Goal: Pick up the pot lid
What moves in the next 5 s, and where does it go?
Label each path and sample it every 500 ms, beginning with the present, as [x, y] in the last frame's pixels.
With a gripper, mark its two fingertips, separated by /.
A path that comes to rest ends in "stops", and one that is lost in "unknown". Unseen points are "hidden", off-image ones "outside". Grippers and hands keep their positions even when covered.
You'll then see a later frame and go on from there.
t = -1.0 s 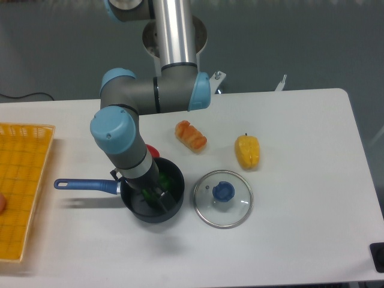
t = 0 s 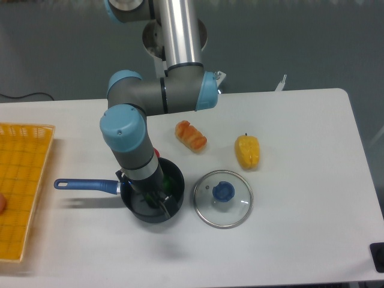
gripper: [170, 214]/[148, 193] [179, 213]/[154, 195] [219, 206]/[187, 197] [228, 209]/[205, 186] [231, 210]/[210, 186] [230, 206]/[210, 183] [234, 204]/[214, 181] [232, 201]/[216, 183] [228, 199]/[219, 188] [232, 202]/[223, 192] [226, 200]/[217, 189]

